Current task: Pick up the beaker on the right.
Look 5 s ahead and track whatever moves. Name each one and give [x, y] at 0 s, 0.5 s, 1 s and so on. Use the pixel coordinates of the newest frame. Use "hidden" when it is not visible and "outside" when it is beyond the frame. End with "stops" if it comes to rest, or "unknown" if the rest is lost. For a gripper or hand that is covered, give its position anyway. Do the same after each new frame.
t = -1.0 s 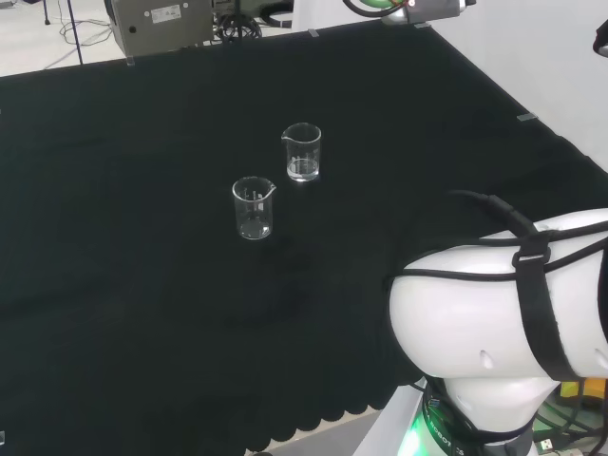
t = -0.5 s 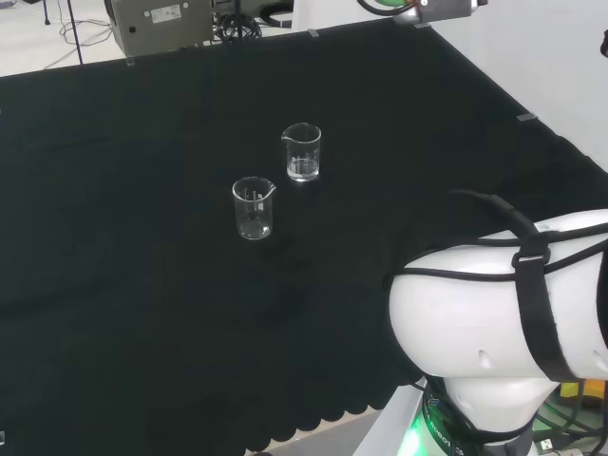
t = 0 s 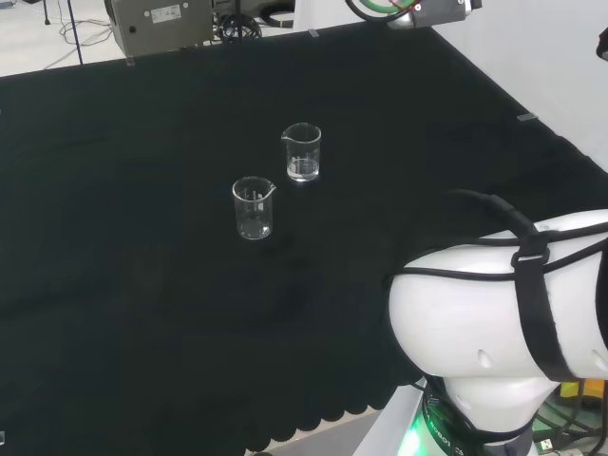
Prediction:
robot's hand: outside outside outside [384, 36] [347, 28] [337, 71] [324, 92] [312, 106] [311, 128] [309, 137] [303, 139]

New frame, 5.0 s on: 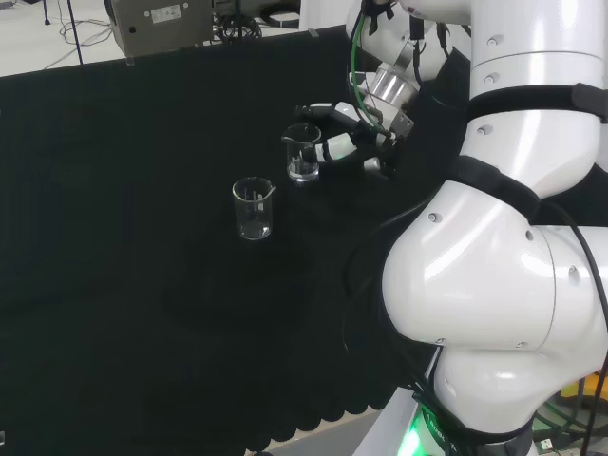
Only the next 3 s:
glass beaker with clear liquid: [303, 152] [303, 152] [303, 152] [301, 153] [303, 145] [309, 132] [315, 119]
robot's hand: [303, 139] [300, 144] [292, 138] [287, 142] [285, 144] [294, 151] [300, 120]

